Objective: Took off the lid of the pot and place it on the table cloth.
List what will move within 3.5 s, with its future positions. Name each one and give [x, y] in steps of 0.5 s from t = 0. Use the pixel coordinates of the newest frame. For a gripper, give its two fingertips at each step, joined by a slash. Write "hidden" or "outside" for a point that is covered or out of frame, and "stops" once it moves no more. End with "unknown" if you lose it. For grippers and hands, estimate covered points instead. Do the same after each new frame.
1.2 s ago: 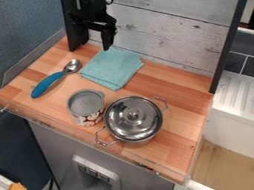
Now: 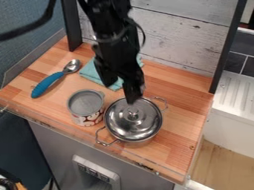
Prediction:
steel pot lid: [133, 118] [133, 118] [133, 118] [133, 119] [132, 84] [123, 60] [112, 60] [107, 65]
black robot gripper: [108, 86]/[131, 104] [117, 105]/[139, 123] [127, 117]/[140, 125] [129, 114]/[137, 120] [127, 77]/[135, 83] [118, 53]/[127, 57] [107, 53]/[116, 58] [103, 58]/[112, 63]

